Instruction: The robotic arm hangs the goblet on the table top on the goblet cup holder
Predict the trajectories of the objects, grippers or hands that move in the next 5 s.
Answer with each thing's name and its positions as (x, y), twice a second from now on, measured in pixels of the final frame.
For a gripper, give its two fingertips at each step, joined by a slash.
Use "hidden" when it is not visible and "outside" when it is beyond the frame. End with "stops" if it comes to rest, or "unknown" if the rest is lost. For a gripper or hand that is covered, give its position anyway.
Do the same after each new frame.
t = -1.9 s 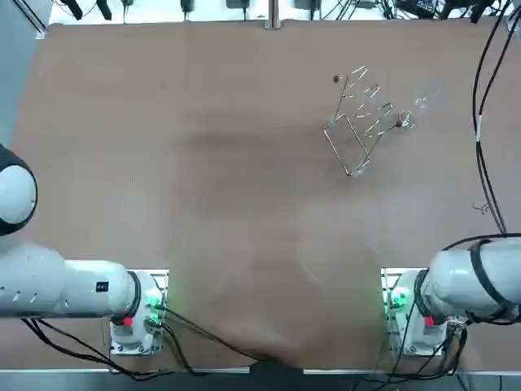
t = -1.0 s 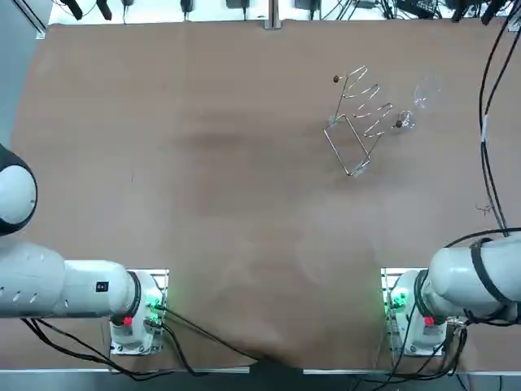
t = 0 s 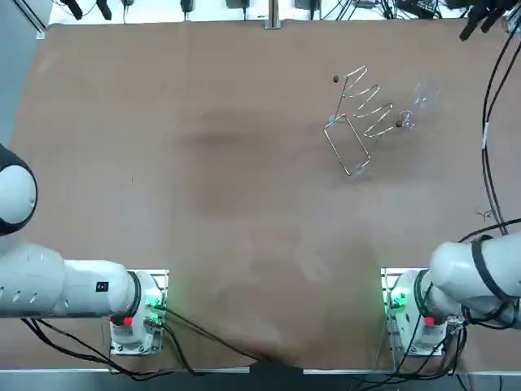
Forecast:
right gripper: (462, 39)/(484, 31) (462, 54)/(473, 40) (462, 68)/(464, 49) (457, 83)/(456, 62) (448, 101)/(445, 80) (437, 112)/(434, 89) (428, 116)/(425, 93) (423, 116)/(420, 93) (420, 119)/(417, 95) (415, 120)/(413, 96) (412, 120)/(409, 97)

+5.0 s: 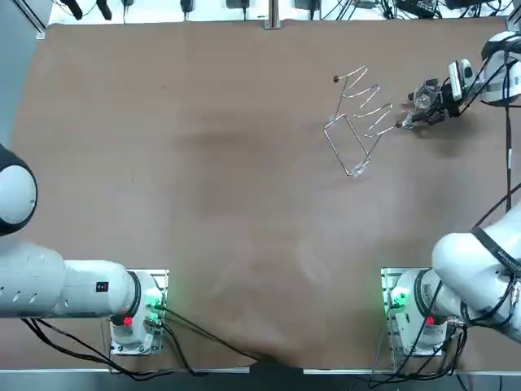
clear glass goblet: (421, 101) (421, 101) (421, 101) (420, 100) (420, 98) (420, 96) (420, 95) (421, 95) (432, 72) (439, 50) (438, 35)
right gripper: (412, 120)/(409, 97) (410, 120)/(407, 97) (409, 121)/(406, 98) (407, 118)/(405, 101) (407, 114)/(405, 104) (406, 112)/(405, 106) (406, 112)/(405, 107) (407, 111)/(406, 106) (418, 92)/(418, 87) (431, 74)/(430, 69) (437, 58)/(436, 55)

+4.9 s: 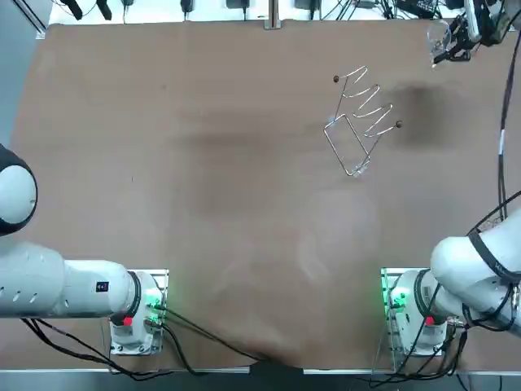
clear glass goblet: (439, 38) (436, 24) (439, 18) (440, 16) (438, 23) (433, 41) (429, 59) (430, 67) (428, 71) (427, 71) (423, 72)
right gripper: (435, 62)/(434, 59) (442, 46)/(442, 42) (448, 41)/(448, 38) (450, 39)/(451, 36) (448, 49)/(449, 47) (442, 63)/(443, 61) (437, 75)/(438, 73) (436, 80)/(439, 79) (433, 79)/(435, 79) (429, 75)/(432, 75) (422, 74)/(425, 75)

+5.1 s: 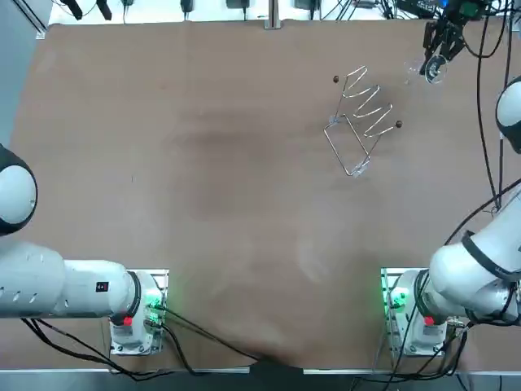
clear glass goblet: (422, 72) (416, 68) (406, 65) (394, 64) (385, 62) (379, 62) (374, 64) (369, 68) (367, 75) stops
right gripper: (421, 73)/(424, 74) (415, 66)/(418, 67) (405, 61)/(409, 63) (392, 59)/(396, 61) (382, 57)/(386, 58) (376, 55)/(380, 57) (371, 57)/(375, 58) (366, 60)/(370, 62) (366, 67)/(370, 68) stops

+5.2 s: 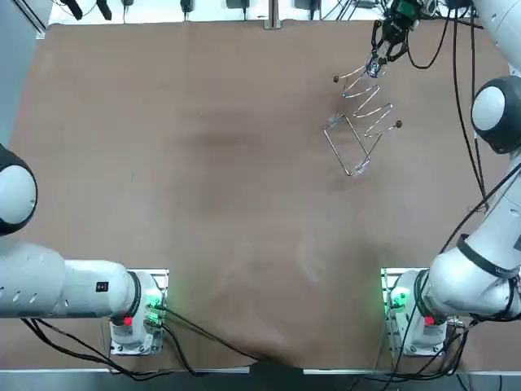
clear glass goblet: (370, 77) (370, 77) (369, 76) (367, 76) (364, 78) (363, 79) (365, 81) (364, 82) (362, 83) stops
right gripper: (368, 68)/(372, 69) (368, 68)/(372, 69) (367, 67)/(371, 68) (365, 67)/(369, 69) (362, 69)/(366, 71) (362, 70)/(366, 71) (363, 71)/(367, 73) (362, 73)/(366, 75) (360, 74)/(364, 75) (358, 74)/(362, 76) (357, 76)/(361, 77)

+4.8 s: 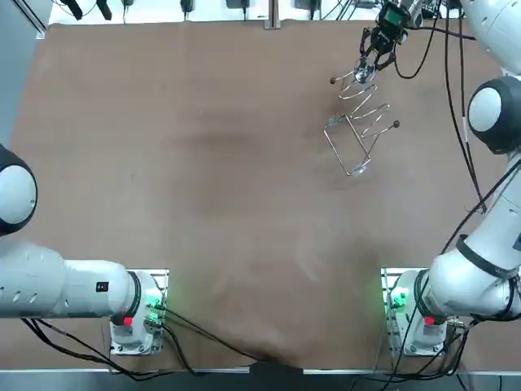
clear glass goblet: (359, 83) (357, 86) (356, 86) (350, 98) (344, 109) (347, 109) stops
right gripper: (357, 74)/(361, 76) (356, 77)/(360, 79) (355, 78)/(359, 80) (355, 76)/(363, 83) (354, 74)/(367, 86) (356, 71)/(370, 85) (363, 56)/(382, 77) (378, 24)/(395, 50) (392, 21)/(411, 38) outside outside

